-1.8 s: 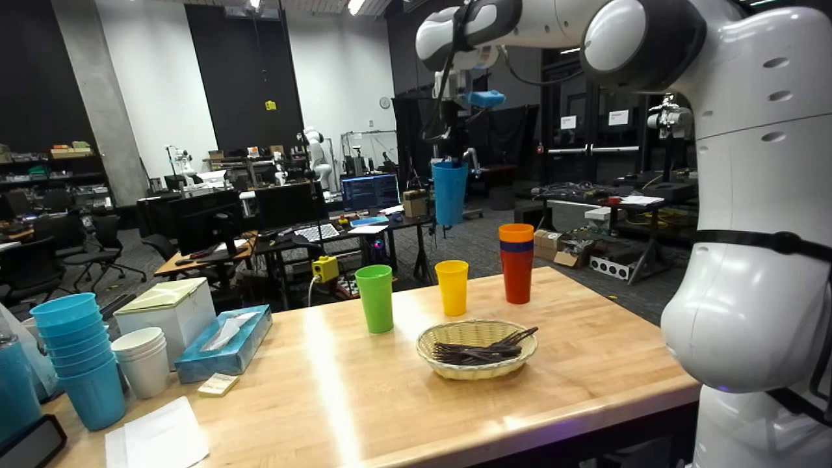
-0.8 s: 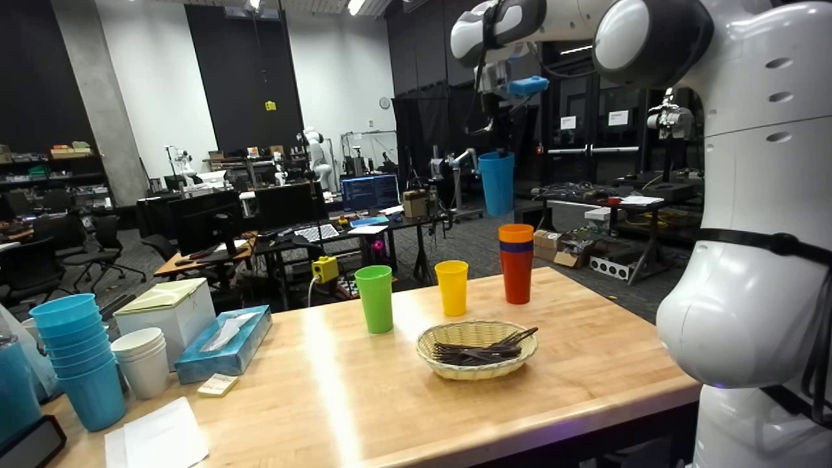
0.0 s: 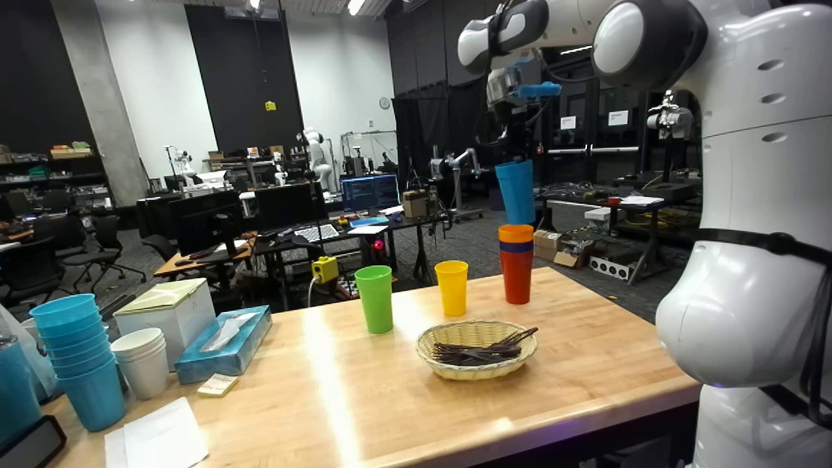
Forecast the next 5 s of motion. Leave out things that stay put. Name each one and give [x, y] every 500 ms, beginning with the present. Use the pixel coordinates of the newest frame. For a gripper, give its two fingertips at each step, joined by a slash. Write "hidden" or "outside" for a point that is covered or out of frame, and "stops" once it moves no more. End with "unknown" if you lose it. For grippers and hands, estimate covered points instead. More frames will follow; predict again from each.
light blue plastic cup: [516, 191] [515, 196] [513, 200] [513, 213] [517, 244] stops
gripper: [525, 170]/[524, 170] [524, 174]/[523, 174] [521, 178]/[521, 178] [519, 183]/[518, 183] [523, 185]/[517, 187] [513, 182]/[500, 186] [467, 196]/[455, 201] [433, 222]/[424, 229] [411, 241]/[404, 251] [410, 243]/[403, 253] [404, 241]/[399, 254]

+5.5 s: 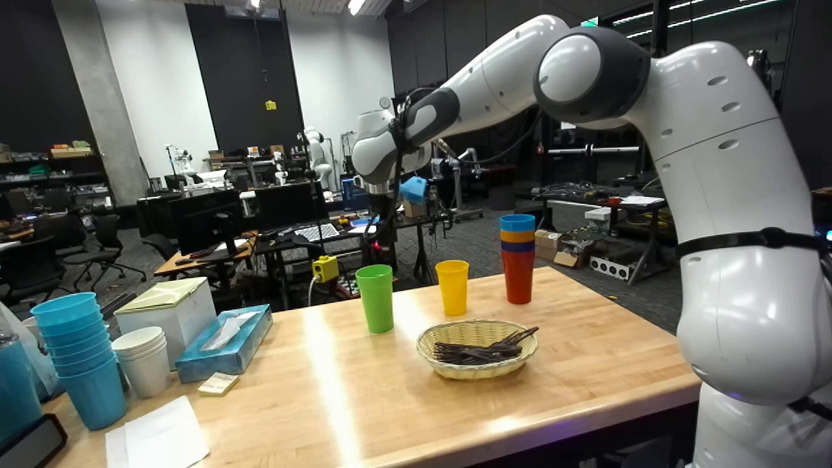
green plastic cup: [376, 298] [376, 298] [376, 298] [376, 298] [377, 296] [373, 293] [372, 267] [378, 226] [400, 183] [433, 162] [459, 163]
gripper: [394, 242]/[389, 257] [383, 240]/[376, 254] [382, 250]/[374, 263] [384, 262]/[377, 274] [383, 270]/[380, 275] [377, 268]/[376, 268] [376, 249]/[376, 250] [376, 203]/[376, 203] [402, 159]/[401, 159] [437, 139]/[436, 139] [463, 140]/[463, 141]

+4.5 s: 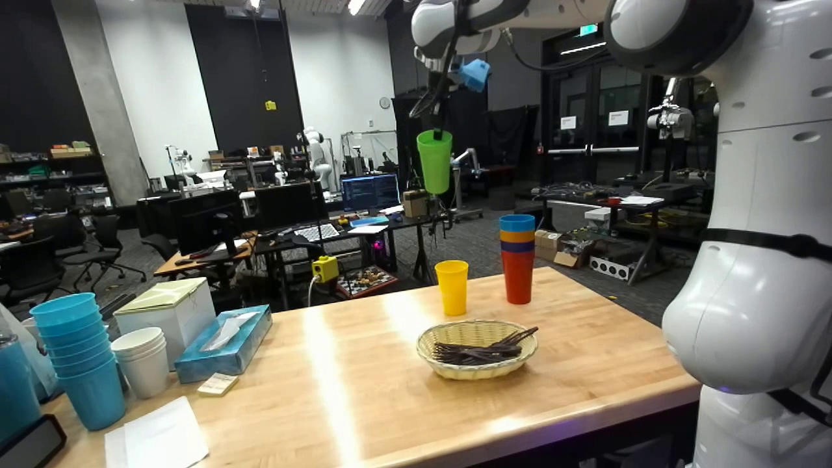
green plastic cup: [435, 161] [461, 164] [486, 168] [504, 172] [515, 177] [515, 187] [511, 189] [509, 195] [512, 210] [515, 226] [516, 233]
gripper: [439, 138]/[438, 139] [465, 141]/[465, 141] [491, 147]/[491, 147] [510, 147]/[509, 148] [522, 153]/[522, 154] [520, 164]/[520, 165] [513, 165]/[513, 166] [511, 169]/[510, 170] [508, 173]/[507, 174] [515, 165]/[510, 172] [504, 158]/[499, 170]

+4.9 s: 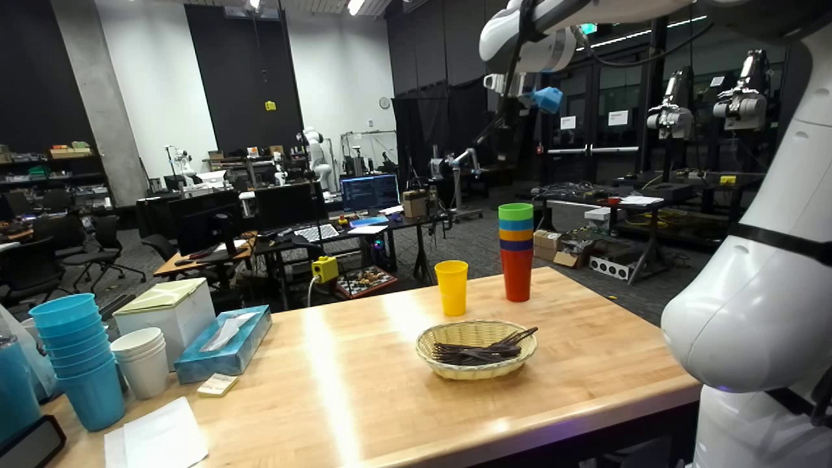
yellow plastic cup: [452, 287] [452, 287] [452, 287] [452, 287] [452, 287] [452, 287] [452, 287] [452, 287] [452, 287] [452, 277] [448, 253]
gripper: [508, 158]/[502, 169] [477, 169]/[474, 180] [458, 194]/[458, 205] [452, 223]/[451, 233] [449, 237]/[449, 247] [452, 247]/[454, 257] [454, 257]/[455, 267] [454, 265]/[456, 274] [454, 269]/[454, 272] [452, 262]/[452, 262] [448, 234]/[448, 235]

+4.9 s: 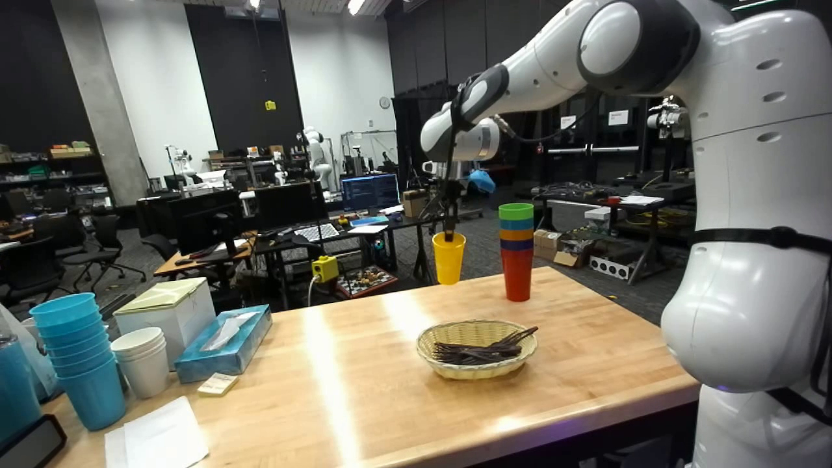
yellow plastic cup: [449, 257] [443, 226] [442, 199] [448, 181] [463, 170] [490, 170] [517, 169] [513, 168] [508, 166] [505, 160] [507, 152]
gripper: [449, 240]/[449, 240] [441, 200]/[441, 201] [444, 181]/[444, 182] [449, 162]/[449, 163] [464, 146]/[463, 147] [493, 139]/[493, 140] [523, 151]/[522, 152] [527, 156]/[526, 157] [517, 152]/[516, 153] [512, 142]/[511, 143] [514, 132]/[513, 133]

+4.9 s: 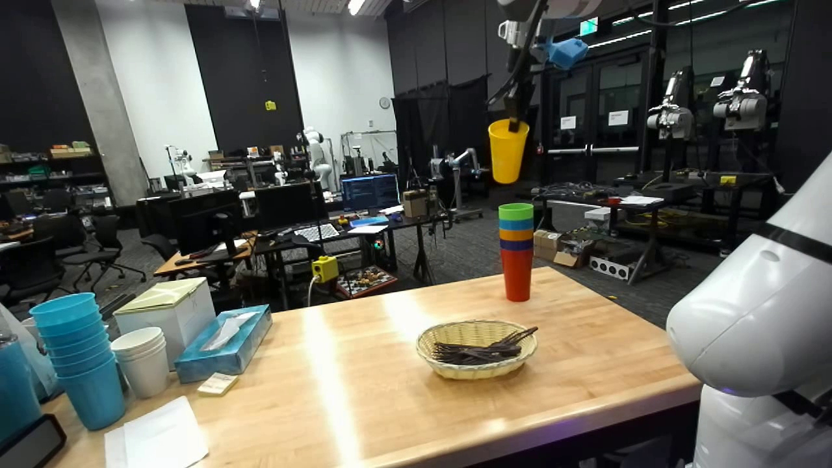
yellow plastic cup: [507, 151] [507, 160] [508, 169] [513, 176] [516, 182] [515, 195] [516, 225] stops
gripper: [514, 132]/[514, 132] [512, 140]/[511, 140] [514, 152]/[513, 152] [519, 159]/[518, 159] [522, 164]/[521, 165] [519, 172]/[518, 173] [519, 172]/[514, 177] [503, 159]/[496, 167] [468, 157]/[465, 168] [451, 172]/[449, 186] [451, 172]/[449, 186]

